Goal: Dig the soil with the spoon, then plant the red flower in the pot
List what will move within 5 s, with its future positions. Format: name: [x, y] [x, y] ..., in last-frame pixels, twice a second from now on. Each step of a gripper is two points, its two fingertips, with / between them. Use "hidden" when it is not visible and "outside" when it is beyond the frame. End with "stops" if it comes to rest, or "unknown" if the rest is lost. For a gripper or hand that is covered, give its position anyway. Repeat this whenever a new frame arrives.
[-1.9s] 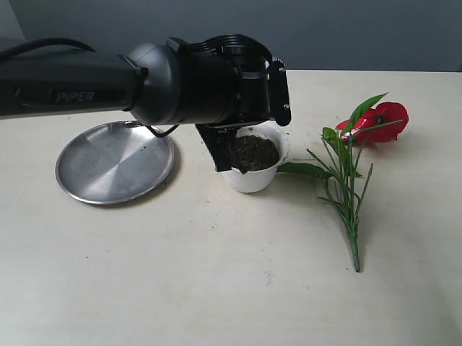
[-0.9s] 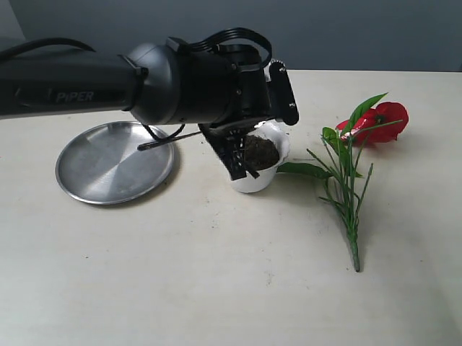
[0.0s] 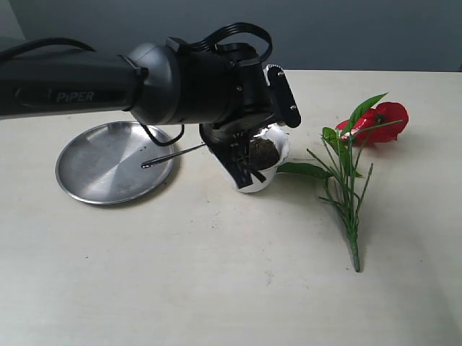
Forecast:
metal spork-like spoon: [205, 145] [204, 152] [217, 150] [232, 141] [248, 109] [262, 70] [267, 70] [260, 74] [186, 71] [95, 66] [94, 106]
left gripper: [235, 133]/[238, 137] [232, 138]/[236, 142] [239, 127]/[243, 130] [248, 115]/[253, 119] [260, 82]/[265, 85] [272, 43]/[277, 46] [276, 44]/[280, 47] [268, 48]/[272, 50] [190, 47]/[194, 48] [96, 44]/[100, 45] [95, 93]/[99, 94]

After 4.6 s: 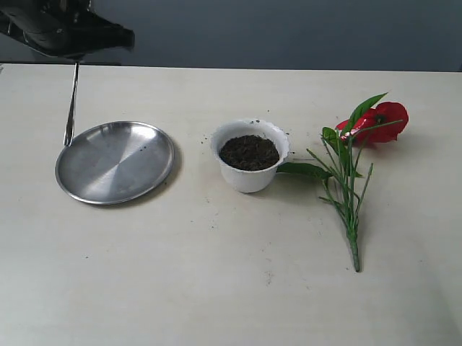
metal spork-like spoon: [77, 65] [98, 117] [105, 141] [112, 154] [116, 153] [118, 159] [118, 161] stops
left gripper: [77, 43]/[82, 44] [99, 105]/[104, 106] [105, 132]/[110, 133] [111, 146]/[116, 146] [114, 144]/[120, 145] [117, 150]/[122, 150] [117, 153]/[122, 153] [111, 155]/[123, 156] [102, 145]/[122, 146] [84, 73]/[91, 73] [57, 12]/[63, 12]

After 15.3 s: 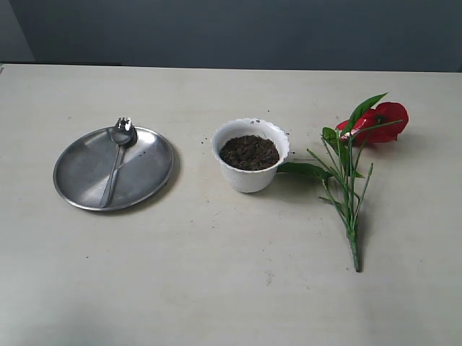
red flower with green stem: [350, 173] [350, 173] [350, 173] [350, 173] [350, 173] [350, 173] [350, 173] [350, 173] [350, 172] [349, 169] [347, 164]
right gripper: outside outside outside outside outside [365, 110]/[425, 128] [344, 125]/[404, 126] [330, 171]/[386, 160] [324, 181]/[377, 167] [318, 173]/[369, 158] [311, 174]/[360, 161]

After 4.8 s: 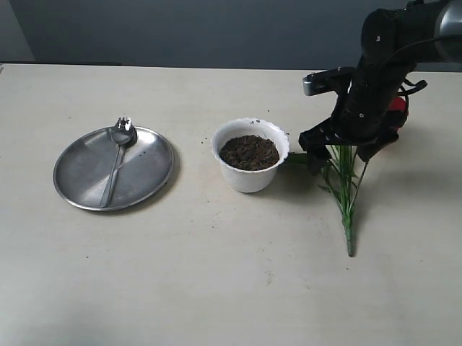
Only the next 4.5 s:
red flower with green stem: [347, 165] [346, 161] [343, 159] [342, 157] [343, 154] [344, 151] [344, 148] [348, 146] [356, 144] [364, 142]
right gripper: [314, 174]/[363, 160] [308, 174]/[357, 161] [302, 169]/[352, 159] [302, 169]/[351, 159] [305, 163]/[356, 156] [308, 166]/[360, 163] [309, 167]/[357, 166] [329, 166]/[352, 165] [346, 163]/[354, 163] [354, 158]/[364, 158]

